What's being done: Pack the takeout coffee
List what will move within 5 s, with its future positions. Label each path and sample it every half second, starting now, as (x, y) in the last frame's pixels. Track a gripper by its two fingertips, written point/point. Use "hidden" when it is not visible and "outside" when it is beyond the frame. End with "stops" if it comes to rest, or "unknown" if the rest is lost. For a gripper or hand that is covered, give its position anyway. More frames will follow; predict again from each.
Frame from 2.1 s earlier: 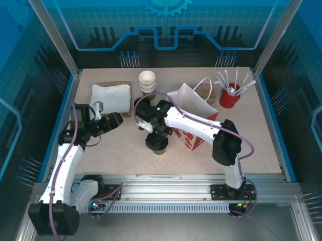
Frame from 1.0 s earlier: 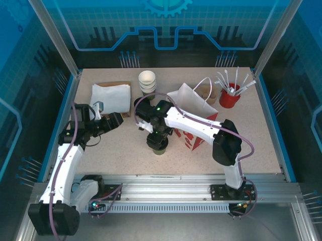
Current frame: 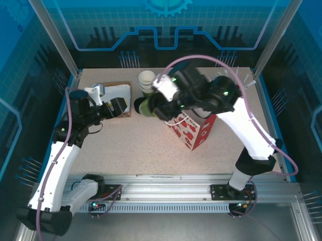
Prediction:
green coffee cup with black lid: (150, 106) (193, 94) (196, 108) (197, 112) (198, 114) (198, 116) (198, 118) (198, 119) (197, 120) stops
robot's left gripper: (115, 105)/(126, 102) (147, 95)/(160, 96) (151, 96)/(163, 99) (150, 97)/(163, 99) (150, 98)/(163, 100) (150, 99)/(162, 101) (149, 100)/(162, 103) (150, 103)/(162, 106) (155, 104)/(166, 109) stops
robot's right gripper: (157, 111)/(166, 100) (198, 98)/(210, 90) (194, 109)/(205, 101) (195, 112)/(205, 105) (193, 114)/(203, 107) (193, 117)/(202, 110) (193, 119)/(202, 112) (192, 122)/(201, 115) (192, 123)/(201, 116) stops

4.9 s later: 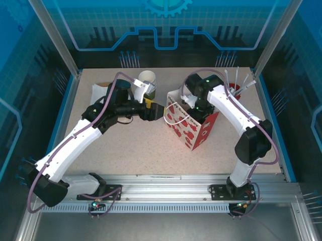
robot's right gripper: (192, 125)/(201, 119) (192, 126)/(201, 120) (192, 126)/(201, 120) (192, 127)/(201, 121) (192, 127)/(201, 121) (192, 129)/(201, 123) (193, 130)/(201, 124) stops

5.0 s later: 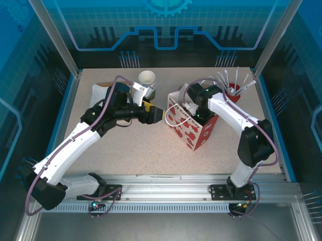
white wrapped straw: (228, 84) (228, 84) (228, 84) (228, 84) hidden hidden (228, 84) (228, 84) (228, 84) (228, 82) (219, 84)
robot's left gripper: (154, 107)/(165, 113) (154, 108)/(164, 113) (154, 107)/(164, 113) (154, 107)/(164, 113) (151, 105)/(162, 110) (122, 101)/(134, 98) (127, 101)/(139, 98) (134, 99)/(146, 97) (135, 99)/(147, 98) stops
robot's right gripper: (193, 132)/(202, 126) (192, 131)/(202, 125) (192, 130)/(203, 122) (190, 121)/(202, 113) (187, 110)/(200, 101) (169, 107)/(181, 93) (231, 73)/(248, 74) (228, 74)/(240, 75) (223, 72)/(230, 72) (227, 70)/(228, 70) (232, 51)/(233, 51)

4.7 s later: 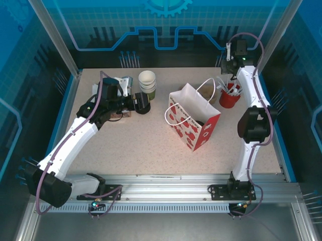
white wrapped straw: (227, 80) (213, 87) (199, 93) (189, 100) (186, 107) hidden hidden hidden hidden hidden hidden
robot's left gripper: (136, 99)/(148, 98) (135, 99)/(147, 98) (134, 99)/(146, 99) (135, 102)/(147, 101) (131, 102)/(143, 101) (108, 100)/(120, 95) (103, 104)/(116, 101) (105, 106)/(115, 103) (108, 105)/(114, 104) (108, 104)/(113, 103) (106, 103)/(114, 101)
robot's right gripper: (228, 67)/(229, 67) (228, 43)/(229, 43) (203, 66)/(204, 65) (187, 87)/(189, 86) (181, 94)/(191, 90) (169, 101)/(179, 91) (168, 103)/(178, 93) stops

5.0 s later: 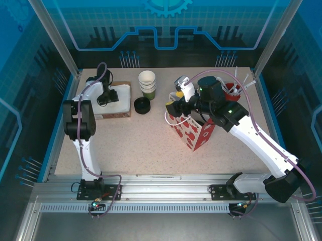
white paper napkin: (111, 99) (111, 99) (111, 99) (111, 99) (111, 98) (110, 98) (112, 95) (124, 83) (140, 84) (167, 79) (189, 81)
robot's left gripper: (106, 103)/(114, 101) (109, 105)/(114, 104) (106, 106)/(114, 104) (107, 106)/(113, 104) (108, 105)/(112, 104) (108, 103)/(111, 102) (107, 97)/(108, 97) (112, 80)/(112, 80) (146, 92)/(147, 92) (152, 94)/(156, 92) (147, 99)/(156, 100)
robot's right gripper: (167, 104)/(176, 95) (166, 105)/(176, 95) (166, 106)/(176, 96) (166, 106)/(176, 97) (166, 106)/(176, 97) (166, 107)/(175, 97) (166, 107)/(176, 98) (163, 99)/(175, 92) (154, 86)/(163, 84) (164, 82)/(165, 82) (202, 78)/(202, 77)

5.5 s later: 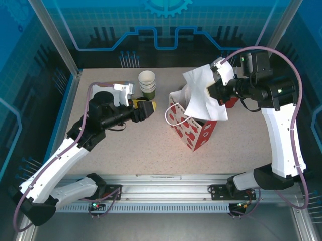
white paper napkin: (205, 93) (209, 90) (208, 96) (204, 104) (201, 106) (197, 108) stops
robot's left gripper: (147, 103)/(156, 104) (147, 103)/(156, 105) (147, 104)/(156, 106) (148, 105)/(157, 107) (149, 106)/(158, 107) (148, 106)/(158, 107) (148, 107)/(157, 108) (144, 106)/(155, 108) (114, 111)/(131, 109) (99, 115)/(117, 112) (104, 115)/(120, 114)
robot's right gripper: (208, 89)/(208, 89) (210, 86)/(211, 86) (206, 92)/(206, 92) (197, 99)/(197, 99) (193, 111)/(193, 110) (192, 113)/(197, 108) (192, 110)/(192, 109) (189, 109)/(195, 105) (223, 97)/(245, 94) (229, 118)/(248, 122) (223, 110)/(241, 112)

